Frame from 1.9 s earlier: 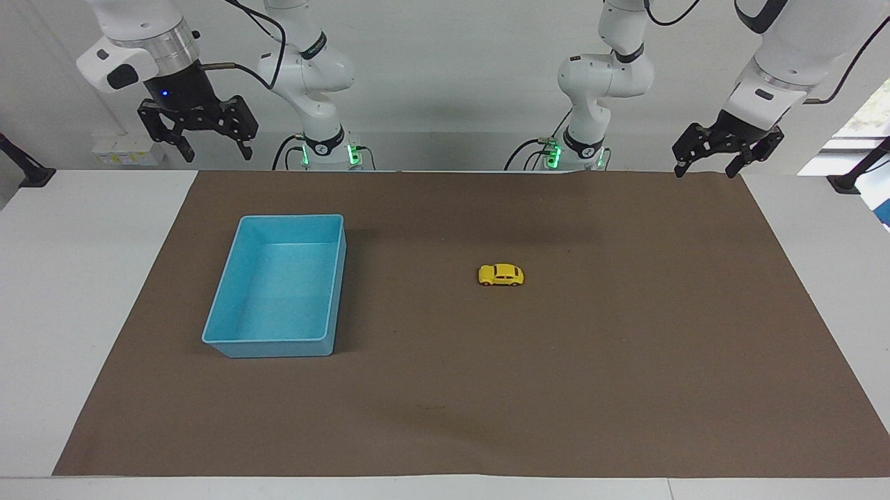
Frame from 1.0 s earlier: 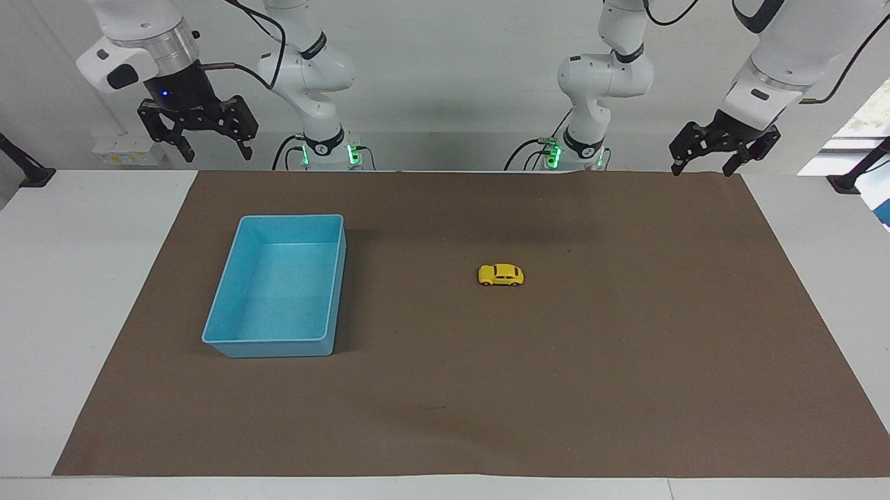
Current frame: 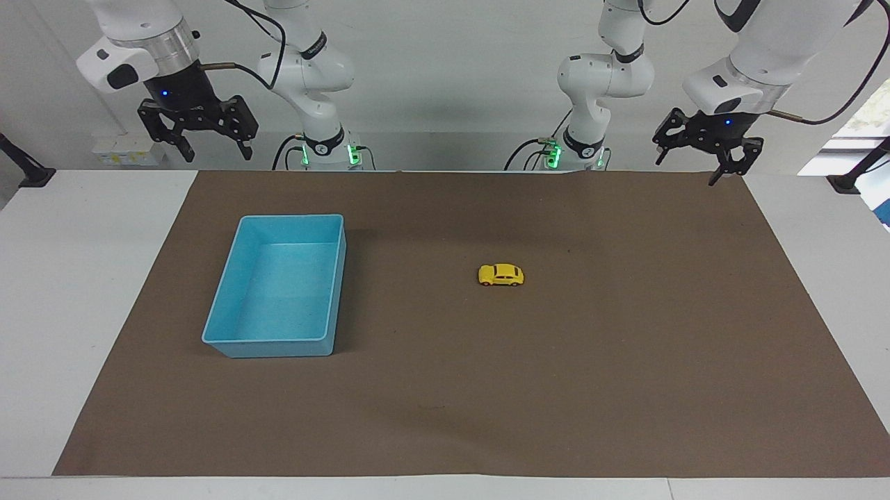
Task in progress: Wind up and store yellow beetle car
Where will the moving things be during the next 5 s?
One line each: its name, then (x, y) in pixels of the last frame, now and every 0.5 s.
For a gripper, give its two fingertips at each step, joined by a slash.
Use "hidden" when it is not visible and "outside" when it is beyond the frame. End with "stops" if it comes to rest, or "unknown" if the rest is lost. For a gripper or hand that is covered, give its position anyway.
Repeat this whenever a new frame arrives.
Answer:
yellow beetle toy car: (501, 275) (501, 275) (501, 275) (501, 275) (501, 275) (501, 275) (501, 275) (505, 274) (515, 276) (534, 280) (554, 284)
robot's left gripper: (664, 163)/(714, 179) (655, 154)/(691, 186) (634, 171)/(653, 208) (583, 213)/(592, 247) (530, 240)/(533, 272) (504, 251)/(507, 281) (496, 258)/(499, 281) (500, 265)/(502, 279) (509, 267)/(511, 280) (532, 272)/(534, 286) (550, 275)/(553, 290)

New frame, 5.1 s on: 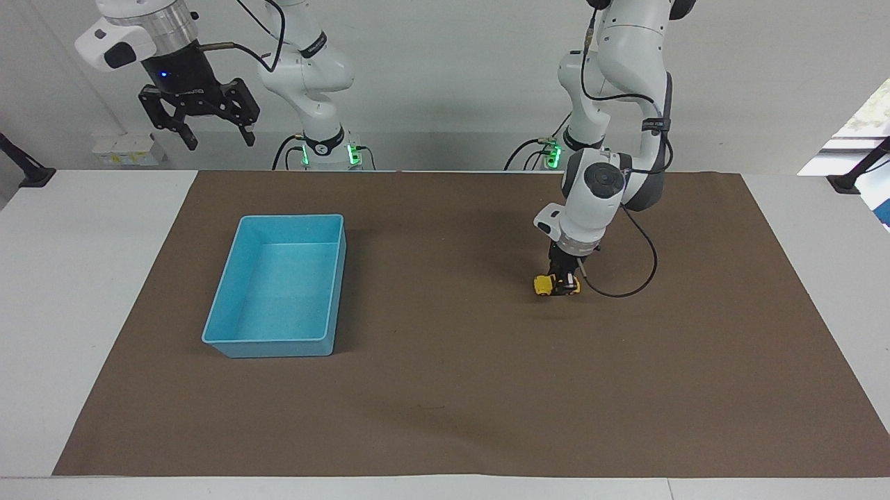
yellow beetle toy car: (556, 285) (575, 287) (586, 286) (549, 286) (396, 289) (371, 291) (363, 292) stops
robot's left gripper: (552, 276)/(556, 290) (570, 278)/(575, 293) (584, 275)/(590, 295) (604, 261)/(621, 293) (623, 261)/(662, 285) (665, 247)/(713, 259) (680, 220)/(729, 224) (688, 205)/(737, 206) stops
robot's right gripper: (196, 145)/(249, 142) (198, 142)/(251, 137) (227, 143)/(279, 129) (246, 154)/(291, 129) (266, 171)/(298, 140) (309, 198)/(329, 165) (349, 237)/(363, 204) (358, 260)/(371, 227) (361, 284)/(373, 252) (364, 304)/(374, 274) (367, 298)/(372, 283)

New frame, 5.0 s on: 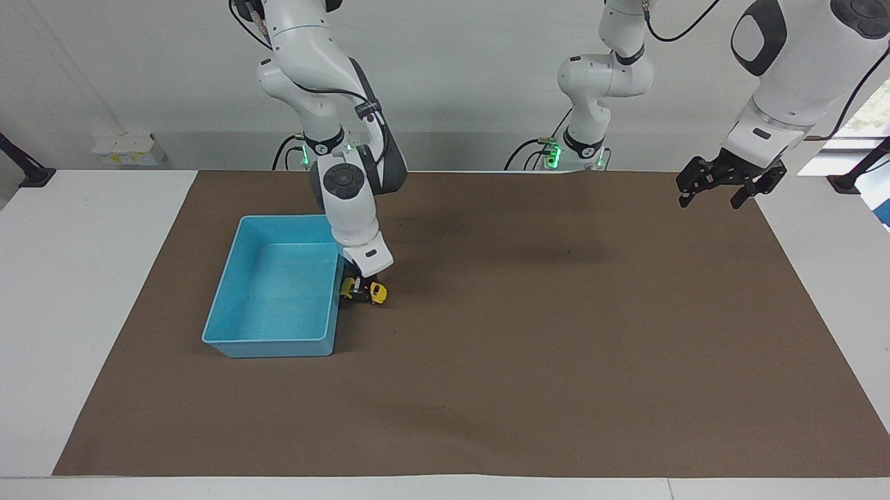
yellow beetle toy car: (363, 290) (365, 290) (374, 284) (368, 277) (306, 264) (281, 259) (284, 270) (287, 275) (293, 281) stops
robot's right gripper: (367, 298)/(372, 284) (372, 298)/(376, 283) (385, 293)/(389, 278) (372, 268)/(378, 252) (301, 269)/(306, 252) (284, 265)/(287, 248) (290, 276)/(293, 261) (295, 285)/(298, 270) (298, 288)/(300, 273) (298, 293)/(301, 268) (288, 292)/(294, 259)

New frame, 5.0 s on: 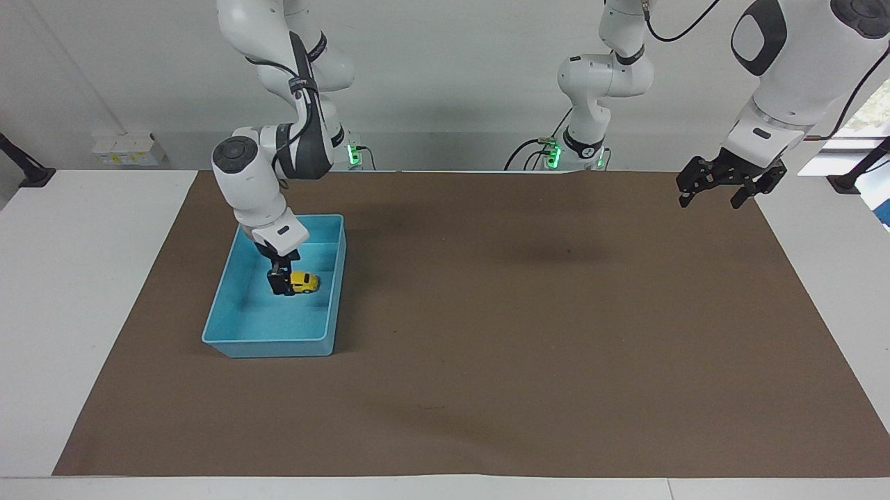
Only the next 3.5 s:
robot's right gripper: (289, 292)/(294, 260) (279, 287)/(289, 253) (269, 275)/(285, 240) (249, 250)/(274, 216) (232, 222)/(276, 197) (202, 182)/(255, 173) (204, 165)/(253, 170) (202, 160)/(250, 167)

